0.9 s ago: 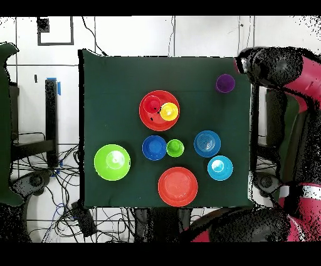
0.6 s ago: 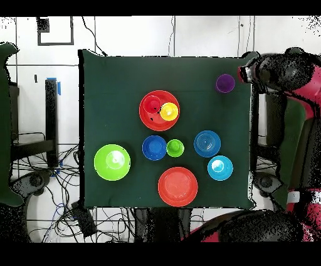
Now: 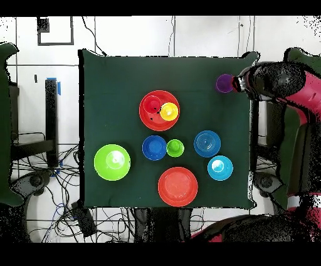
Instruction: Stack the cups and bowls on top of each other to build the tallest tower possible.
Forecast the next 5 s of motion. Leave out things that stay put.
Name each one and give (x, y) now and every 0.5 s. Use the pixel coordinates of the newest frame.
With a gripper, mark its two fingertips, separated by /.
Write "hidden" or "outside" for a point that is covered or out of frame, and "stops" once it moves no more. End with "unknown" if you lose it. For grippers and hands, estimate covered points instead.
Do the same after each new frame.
gripper: (236, 82)/(246, 78) (230, 87)/(241, 83) (224, 91)/(234, 87) (208, 90)/(218, 85) (187, 92)/(197, 86) (171, 94)/(181, 87) (168, 95)/(179, 91) (176, 95)/(187, 94) (179, 95)/(191, 96) stops

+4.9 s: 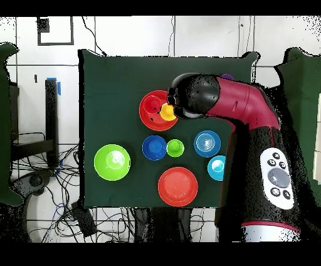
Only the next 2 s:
gripper: (181, 97)/(193, 97) (181, 94)/(193, 95) (179, 87)/(191, 88) (172, 83)/(184, 83) (167, 83)/(179, 82)

